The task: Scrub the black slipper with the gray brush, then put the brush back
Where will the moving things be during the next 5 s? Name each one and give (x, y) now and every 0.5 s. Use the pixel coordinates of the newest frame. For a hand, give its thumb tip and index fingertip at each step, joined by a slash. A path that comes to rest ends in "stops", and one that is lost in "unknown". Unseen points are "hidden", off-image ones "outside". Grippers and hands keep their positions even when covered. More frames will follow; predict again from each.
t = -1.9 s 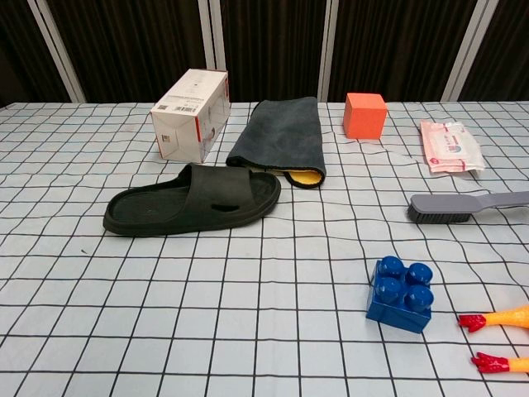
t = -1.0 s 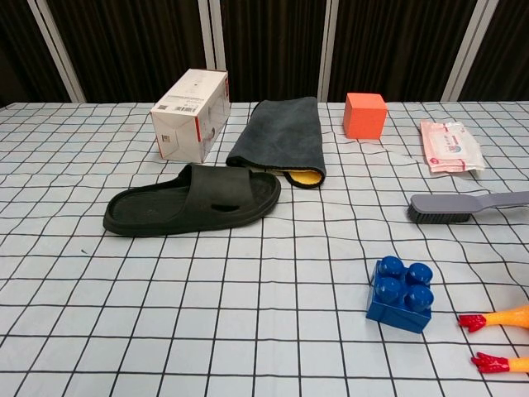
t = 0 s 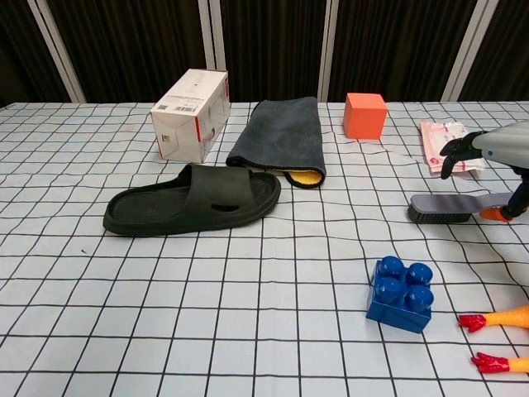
gray brush: (469, 206) (469, 206) (469, 206) (471, 205) (472, 205) (474, 205) (468, 204) (465, 204) (447, 201) (392, 196) (297, 197)
left robot hand: outside outside outside outside outside outside outside outside outside (32, 253)/(76, 187) (86, 255)/(128, 196)
right robot hand: (480, 214)/(443, 178) (468, 220)/(433, 185) (455, 221)/(426, 191) (446, 220)/(423, 196) (443, 219)/(424, 197) (444, 218)/(427, 197) (438, 218)/(421, 197) (433, 218)/(417, 196) (414, 217)/(398, 193) (360, 213)/(341, 187) (262, 211)/(245, 184)

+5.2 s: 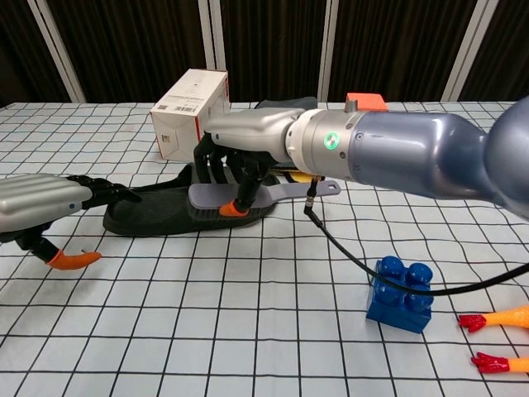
gray brush: (256, 197) (232, 183) (225, 166) (232, 164) (253, 177) (271, 180) (257, 181) (264, 179) (285, 173) (323, 153) (425, 159)
left robot hand: (101, 256)/(141, 199) (107, 260)/(146, 207) (112, 261)/(150, 210) (113, 261)/(150, 210) (114, 261)/(151, 211) (113, 261)/(150, 211) (114, 261)/(151, 211) (113, 262)/(150, 211) (115, 263)/(152, 206) (95, 243)/(130, 162) (60, 213)/(93, 106)
right robot hand: (220, 211)/(204, 184) (191, 194)/(179, 167) (184, 173)/(174, 146) (192, 172)/(183, 145) (212, 185)/(204, 158) (231, 188)/(222, 160) (215, 194)/(204, 165) (221, 194)/(210, 165) (241, 185)/(231, 155) (278, 164)/(269, 133) (381, 171)/(371, 139)

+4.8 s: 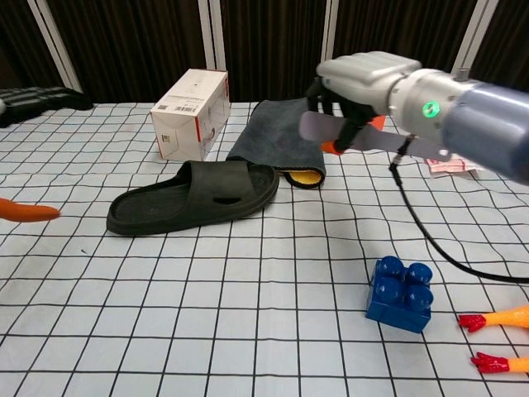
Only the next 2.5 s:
gray brush: (368, 137) (484, 192) (491, 244) (492, 239) (489, 232) (490, 234)
right robot hand: (322, 146)/(313, 113) (444, 207)/(429, 176) (459, 263)/(434, 234) (459, 256)/(428, 238) (466, 237)/(412, 203) (495, 231)/(432, 166)

